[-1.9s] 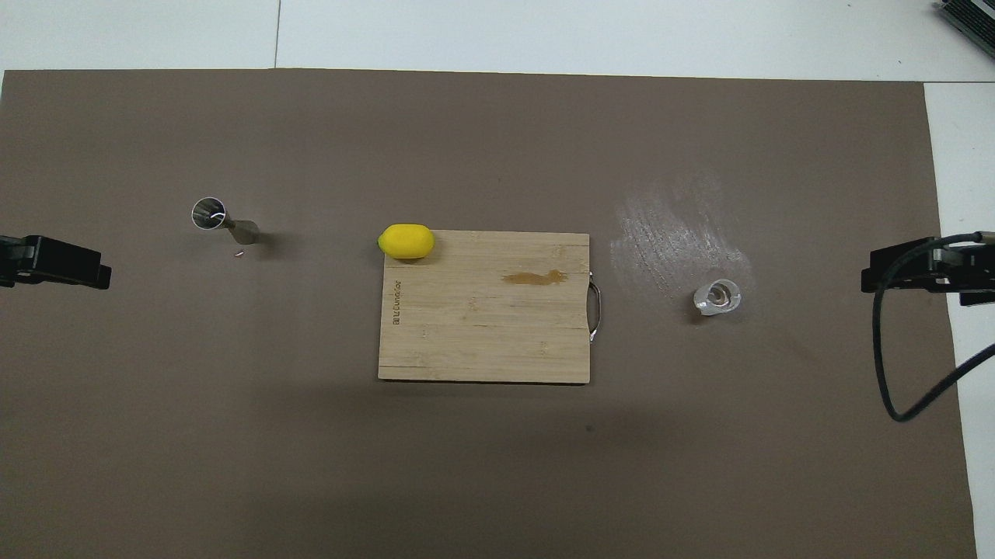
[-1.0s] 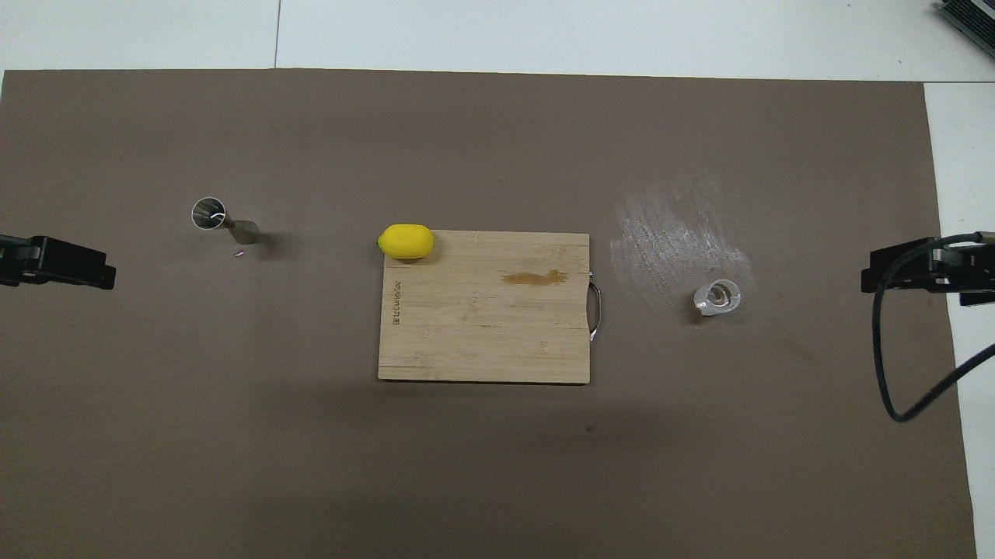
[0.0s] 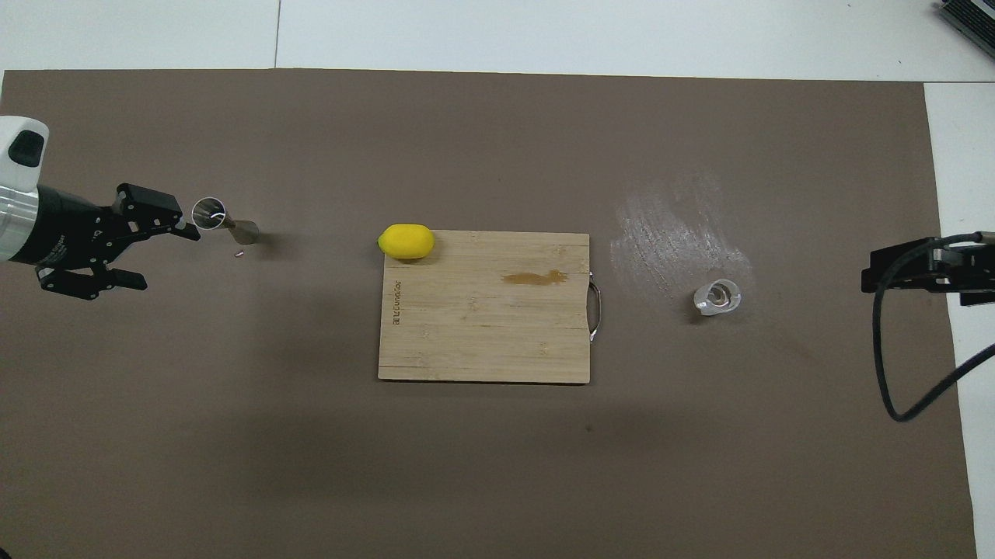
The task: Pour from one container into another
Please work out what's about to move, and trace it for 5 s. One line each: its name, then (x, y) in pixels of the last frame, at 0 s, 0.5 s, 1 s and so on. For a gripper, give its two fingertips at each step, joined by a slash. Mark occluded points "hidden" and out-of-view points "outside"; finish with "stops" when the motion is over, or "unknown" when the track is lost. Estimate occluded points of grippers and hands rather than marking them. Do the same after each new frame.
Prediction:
metal jigger: (224, 220) (224, 220) (224, 220) (224, 220) (224, 220) (224, 220) (224, 220) (224, 220) (224, 220) (224, 220) (244, 212)
robot's left gripper: (192, 232)/(142, 278) (155, 200)/(170, 267) (143, 229)/(189, 271) (162, 231)/(210, 258) (171, 220)/(217, 244) (168, 200)/(216, 223) (191, 198)/(234, 220) (190, 199)/(228, 218) (193, 200)/(228, 217) (199, 201)/(225, 214) (213, 193)/(237, 208)

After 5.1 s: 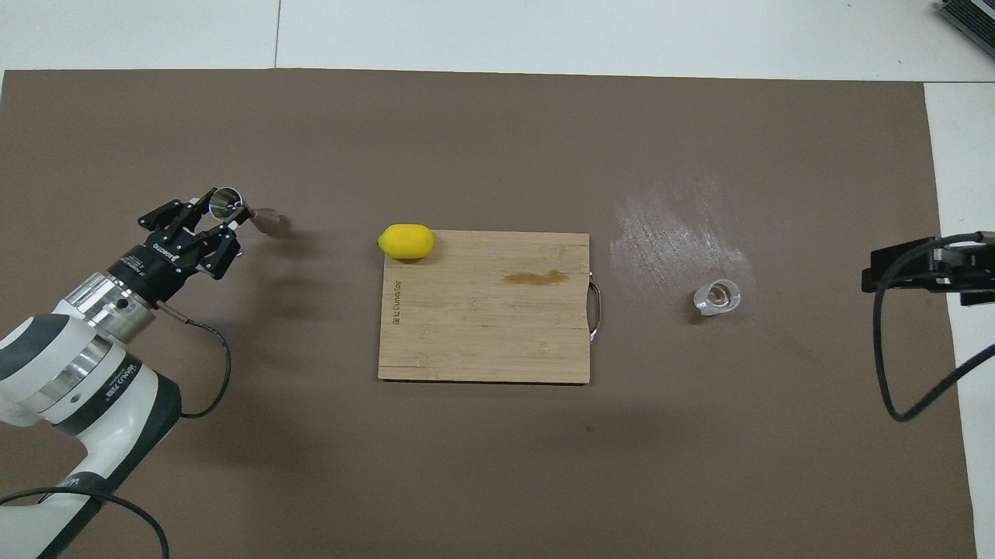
metal jigger: (247, 211) (345, 195) (457, 224) (528, 254) (547, 263) (548, 267) (550, 271) (551, 275) stops
robot's left gripper: (219, 190)/(243, 205) (312, 160)/(335, 183) (454, 199)/(477, 225) (535, 242)/(555, 268) (542, 243)/(561, 268) (547, 248)/(565, 274) (545, 251)/(563, 277) (532, 245)/(566, 293) (546, 250)/(579, 301) (449, 190)/(492, 238) (307, 117)/(349, 173)
robot's right gripper: (966, 293)/(873, 281) (966, 293)/(873, 281) (966, 293)/(873, 281) (963, 293)/(872, 281) (917, 310)/(845, 263) (857, 312)/(823, 238) (826, 316)/(814, 253) (757, 317)/(747, 263) (735, 324)/(727, 271) (720, 332)/(716, 283) (714, 321)/(712, 289)

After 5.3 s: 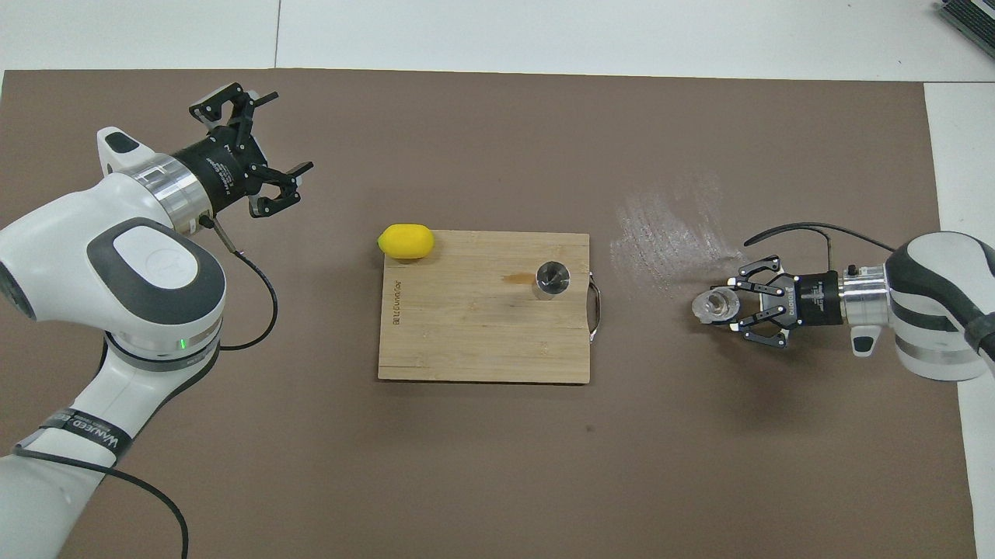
small clear glass: (715, 304) (689, 287) (662, 262) (626, 256) (601, 257) (589, 257) (586, 257) (581, 262) stops
robot's left gripper: (271, 93)/(305, 157) (260, 95)/(255, 160) (228, 163)/(174, 203) (150, 263)/(72, 270) (111, 278)/(25, 282) (113, 279)/(27, 282) (102, 281)/(14, 284) (99, 281)/(11, 284) (105, 281)/(17, 283) (106, 280)/(18, 283) (121, 267)/(33, 268)
robot's right gripper: (714, 319)/(712, 290) (689, 302)/(687, 271) (660, 280)/(659, 248) (626, 274)/(625, 242) (609, 274)/(608, 242) (596, 274)/(594, 241) (594, 273)/(591, 240) (591, 277)/(586, 244) (591, 278)/(584, 246) (597, 270)/(588, 238) (591, 271)/(580, 240)

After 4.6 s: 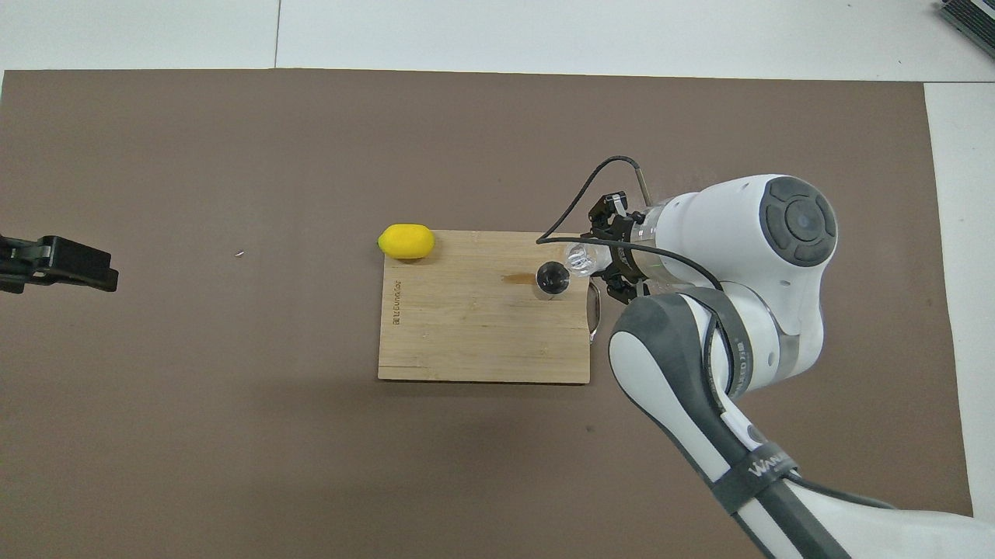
small clear glass: (585, 258) (574, 264) (571, 265) (574, 260) (580, 252) (602, 244) (649, 246) (688, 259) (706, 271) (710, 278) (715, 281)
robot's left gripper: (106, 278)/(18, 281) (125, 268)/(38, 268) stops
robot's right gripper: (597, 269)/(588, 237) (591, 272)/(579, 241) (591, 272)/(579, 241) (588, 269)/(579, 237) (590, 267)/(585, 233) (598, 264)/(600, 232) (652, 262)/(654, 230) (688, 275)/(688, 245) (704, 286)/(703, 258) (709, 292)/(707, 264) (713, 294)/(712, 266)

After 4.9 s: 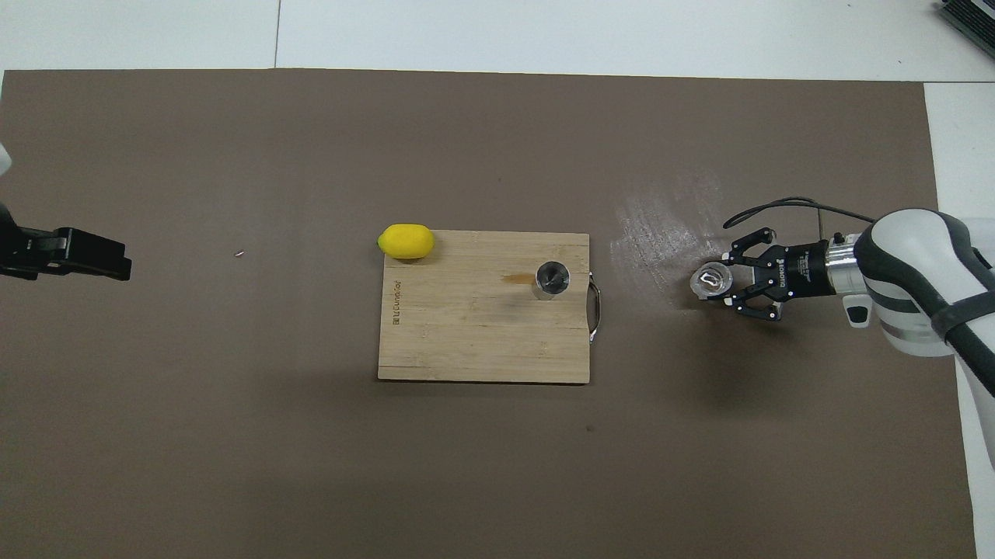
robot's right gripper: (710, 294)/(708, 266) (725, 295)/(725, 257) (766, 311)/(758, 258) (796, 313)/(763, 268) (800, 305)/(745, 281) (773, 287)/(711, 276) (840, 276)/(762, 261) (897, 260)/(813, 248) (905, 277)/(820, 264) (910, 267)/(824, 254) (905, 263)/(820, 250)

